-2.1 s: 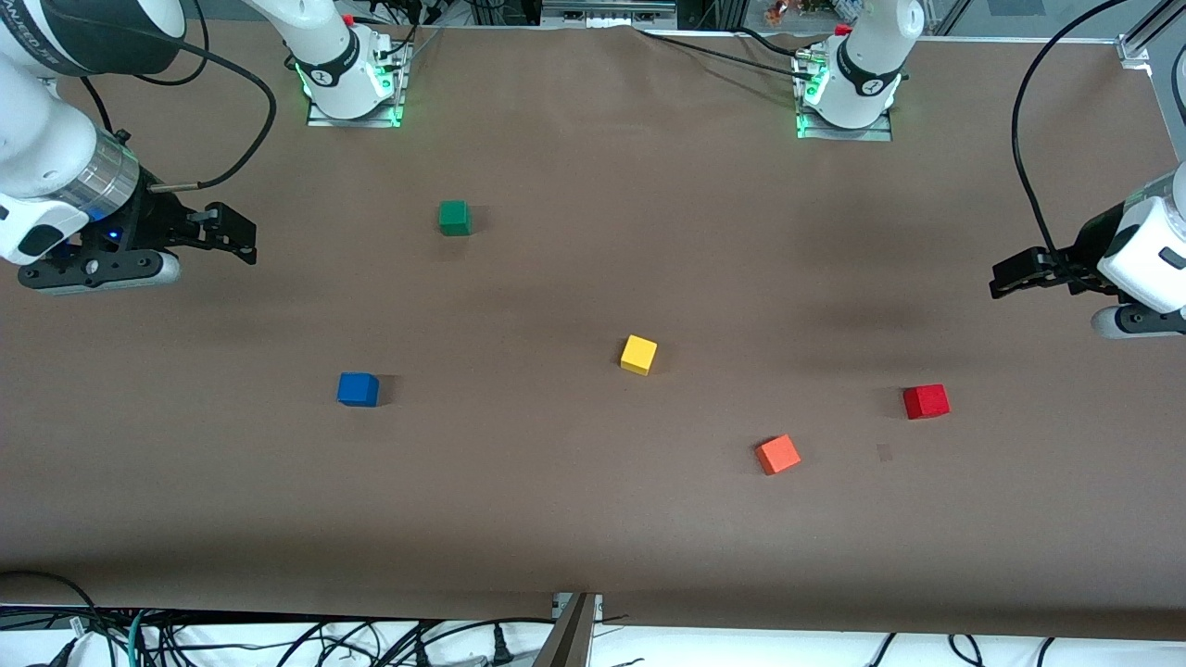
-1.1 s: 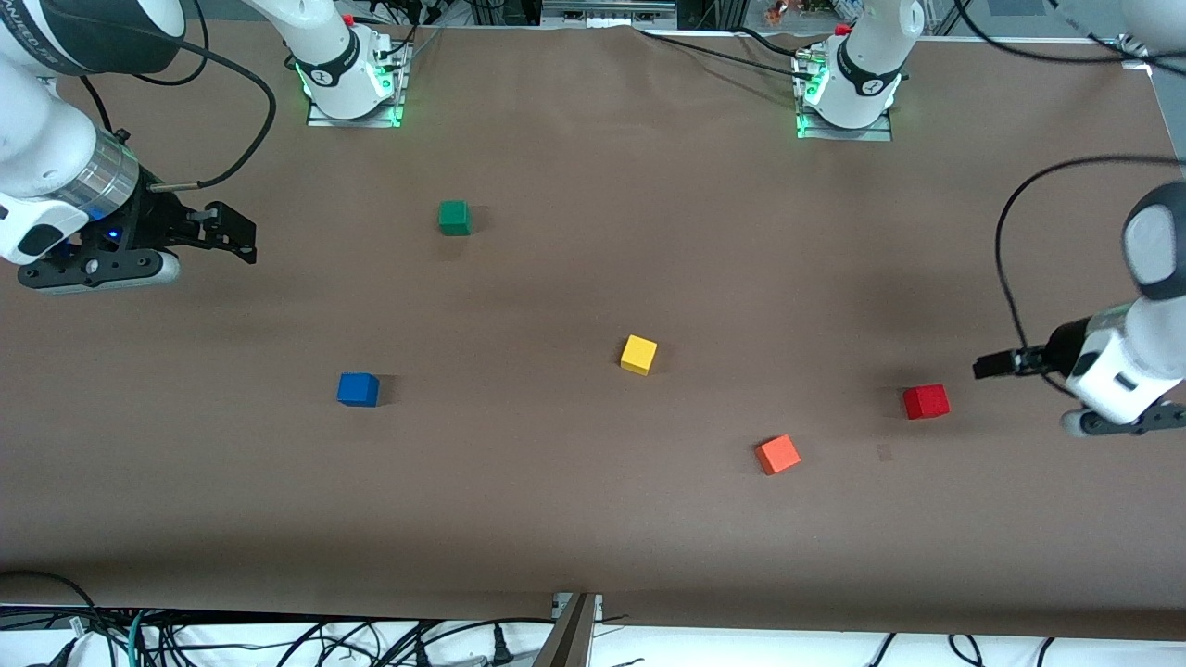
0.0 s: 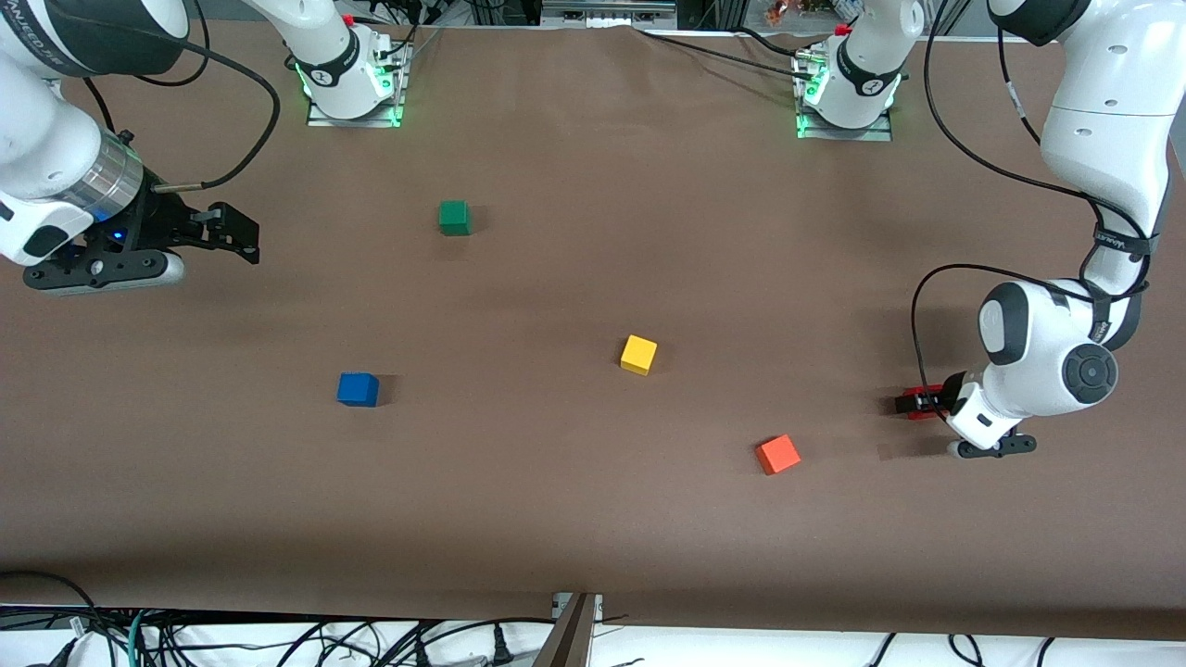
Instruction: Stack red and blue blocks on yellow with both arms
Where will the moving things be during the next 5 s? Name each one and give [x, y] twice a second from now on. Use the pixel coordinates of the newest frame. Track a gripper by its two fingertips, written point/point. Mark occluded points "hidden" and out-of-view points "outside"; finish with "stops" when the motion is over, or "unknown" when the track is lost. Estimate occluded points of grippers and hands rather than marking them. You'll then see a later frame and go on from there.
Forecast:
red block: [925, 402] [913, 407] [798, 395] [652, 346] [649, 349] stops
blue block: [358, 389] [358, 389] [358, 389] [358, 389] [358, 389] [358, 389] [358, 389] [358, 389] [370, 384] [450, 356] [588, 309]
robot's left gripper: [899, 408]/[942, 404] [908, 410]/[936, 408] [782, 395]/[815, 397] [628, 333]/[659, 339] [620, 340]/[649, 349] [624, 343]/[652, 353] [625, 357]/[674, 372] [764, 425]/[832, 426] [1005, 465]/[1076, 444] [1047, 412]/[1125, 394] [1022, 319]/[1095, 305]
robot's right gripper: [182, 265]/[253, 258] [185, 264]/[256, 257] [185, 259]/[255, 252] [272, 365]/[329, 359] [308, 411]/[360, 405] [334, 403]/[381, 400] [334, 400]/[379, 397] [339, 396]/[373, 394] [345, 397]/[374, 394] [433, 361]/[466, 357] [572, 303]/[605, 306]

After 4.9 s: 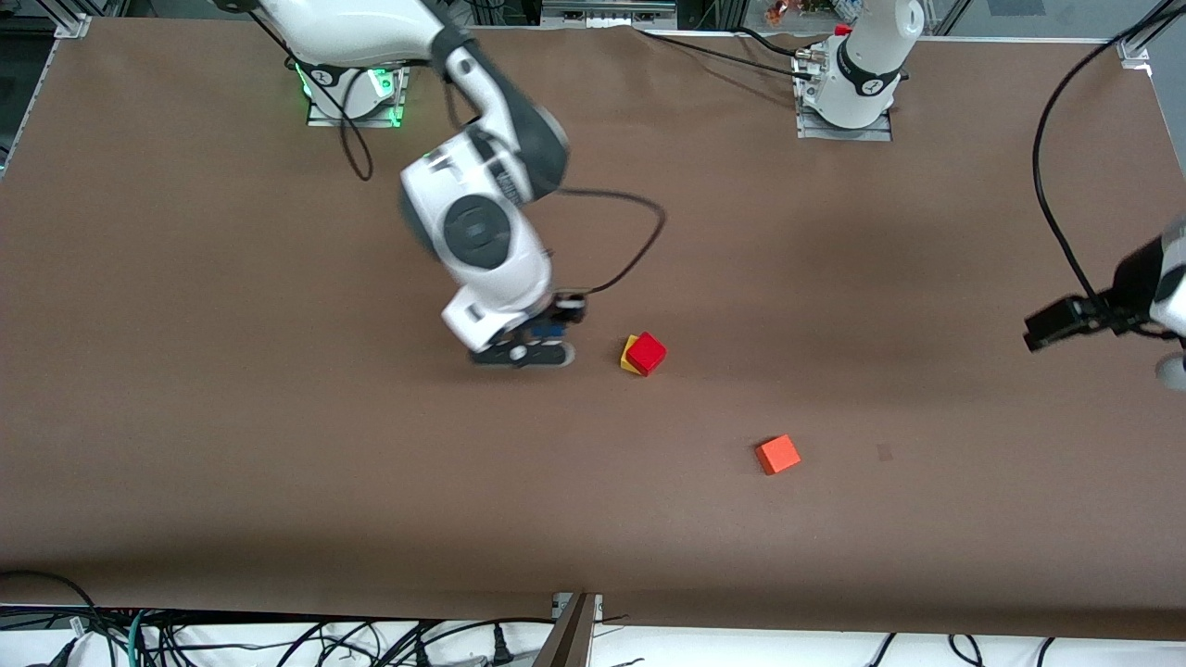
blue block: [549, 326] [630, 291] hidden hidden hidden hidden hidden hidden hidden [647, 339] [647, 339]
robot's left gripper: [1030, 341]/[1107, 326] [1014, 302]/[1084, 290] [1010, 302]/[1080, 291] [1014, 305]/[1083, 294] stops
robot's right gripper: [532, 320]/[565, 321] [633, 288]/[664, 291] [630, 314]/[662, 316] [631, 338]/[663, 339] [630, 340]/[662, 341] [628, 341]/[660, 342] [629, 342]/[661, 343] [629, 343]/[663, 344] [623, 341]/[669, 343] [565, 326]/[625, 329] [406, 312]/[473, 308]

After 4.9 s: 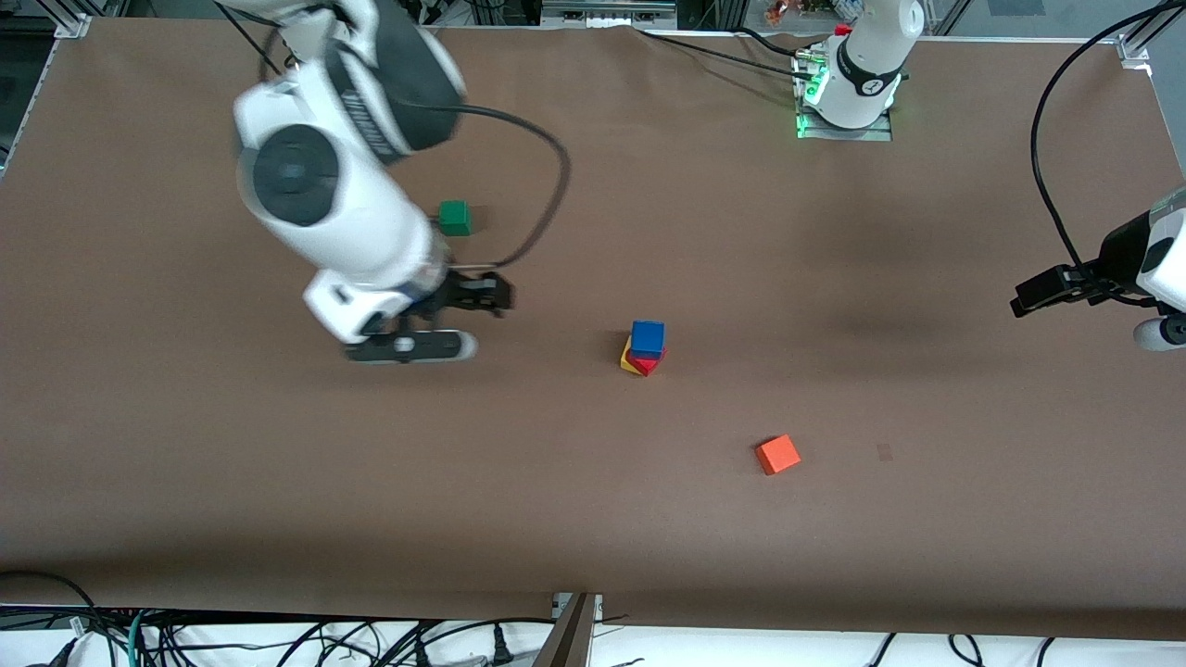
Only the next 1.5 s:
robot's right gripper: [432, 313]/[498, 311] [269, 274]/[337, 266] [246, 244]/[314, 235] [230, 256]/[298, 247]

